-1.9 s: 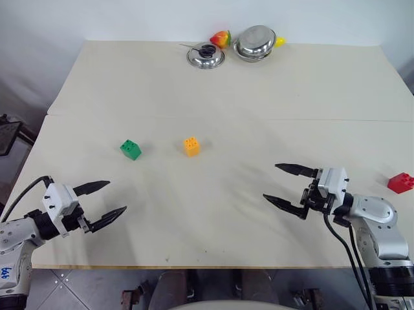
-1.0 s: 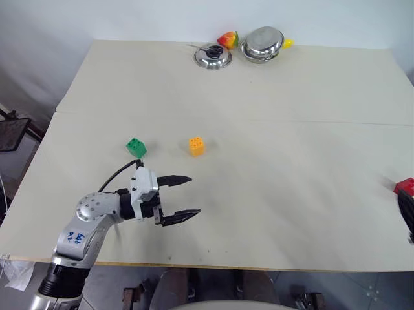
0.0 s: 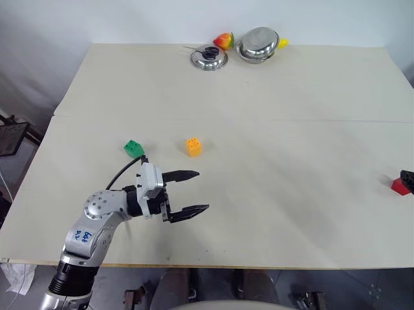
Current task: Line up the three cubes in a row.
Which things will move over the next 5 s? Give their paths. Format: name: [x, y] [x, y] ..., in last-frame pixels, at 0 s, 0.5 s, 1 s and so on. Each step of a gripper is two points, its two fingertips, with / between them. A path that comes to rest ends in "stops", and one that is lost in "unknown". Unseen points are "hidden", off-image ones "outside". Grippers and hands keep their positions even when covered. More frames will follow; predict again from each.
red cube: [403, 185] hidden hidden [386, 180] [380, 175] [384, 177] [398, 172] [300, 161] [294, 165] [287, 169] [283, 171]
left gripper: [200, 174]/[210, 205] [199, 171]/[209, 203] [197, 169]/[209, 201] [193, 168]/[207, 199] [195, 171]/[208, 202] [190, 175]/[204, 206] [191, 173]/[206, 203] stops
right gripper: [401, 170]/[400, 177] [368, 163]/[365, 169] [335, 155]/[331, 161] [329, 150]/[321, 158] [374, 163]/[359, 179] [387, 167]/[383, 180] [406, 164]/[397, 175] [307, 154]/[301, 165] [302, 156]/[296, 173] [297, 159]/[290, 181] [291, 159]/[285, 182]

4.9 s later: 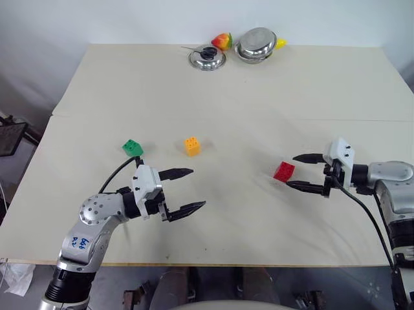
red cube: [283, 172] [282, 170] [279, 164] [276, 167] [277, 169] [279, 170] [278, 170] [280, 170] stops
green cube: [133, 149] [131, 150] [130, 150] [129, 151] [130, 150] [132, 149] [131, 150] [135, 150] [211, 164] [234, 169] [240, 170]
left gripper: [194, 170]/[206, 201] [192, 172]/[204, 203] [186, 172]/[198, 203] [173, 174]/[188, 203] [129, 178]/[150, 198] [77, 181]/[106, 190] [108, 153]/[132, 162] [131, 148]/[146, 154] [212, 158]/[218, 174] [238, 157]/[239, 180] [245, 153]/[242, 181]
right gripper: [292, 158]/[285, 183] [288, 161]/[283, 179] [284, 154]/[280, 172] [283, 148]/[282, 172] [297, 141]/[292, 171] [300, 172]/[289, 202] [304, 175]/[291, 205] [304, 176]/[290, 206] [327, 188]/[310, 218] [330, 189]/[312, 218] [327, 187]/[307, 216]

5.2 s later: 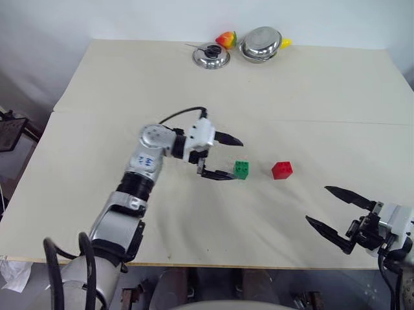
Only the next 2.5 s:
orange cube: hidden [197, 145] [199, 145] [193, 146] [199, 157] [206, 168]
left gripper: [244, 145]/[238, 178] [121, 157]/[140, 177] [132, 162]/[150, 180] [188, 137]/[200, 154] [197, 152]/[202, 165] [205, 161]/[206, 175]
right gripper: [324, 187]/[305, 216] [311, 169]/[293, 198] [328, 169]/[306, 194] [334, 167]/[307, 191] [333, 174]/[306, 197] [336, 183]/[310, 207]

